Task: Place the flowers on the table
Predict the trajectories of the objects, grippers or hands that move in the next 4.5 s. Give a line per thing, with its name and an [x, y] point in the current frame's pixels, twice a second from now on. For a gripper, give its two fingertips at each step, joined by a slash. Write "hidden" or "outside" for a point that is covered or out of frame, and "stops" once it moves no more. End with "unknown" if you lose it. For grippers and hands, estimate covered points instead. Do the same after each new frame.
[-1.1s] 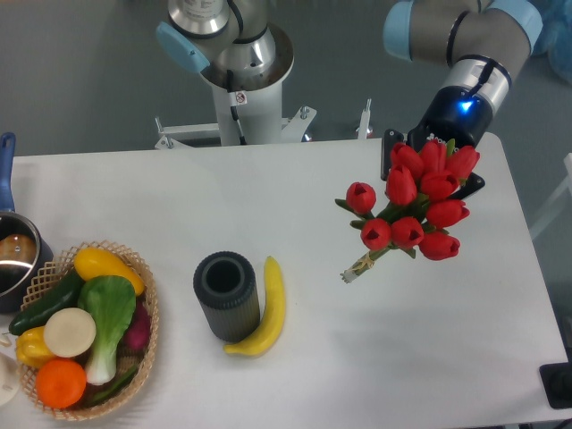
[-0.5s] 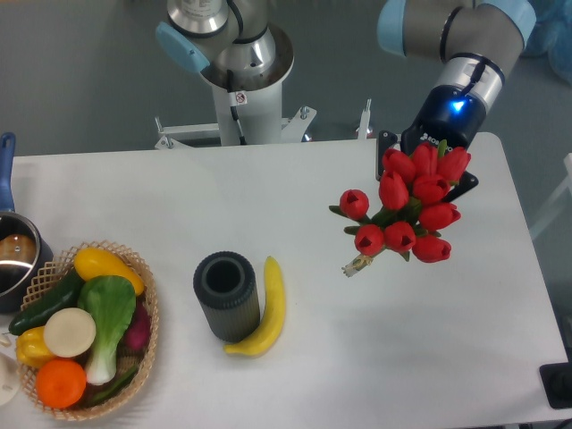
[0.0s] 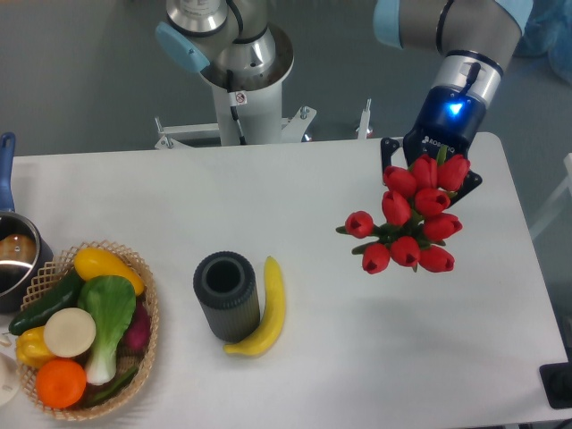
red tulip bouquet: [410, 215] [404, 241] [392, 272] [377, 296] [366, 311] [359, 319] [354, 324] stops
gripper: [413, 232]/[390, 222] [413, 243]/[391, 235] [408, 265]/[388, 258] [395, 286]/[376, 279] [385, 298]/[367, 290] [369, 312]/[352, 303] [373, 320]/[352, 309] [409, 315]/[360, 290] [436, 272]/[382, 251] [441, 234]/[396, 207]

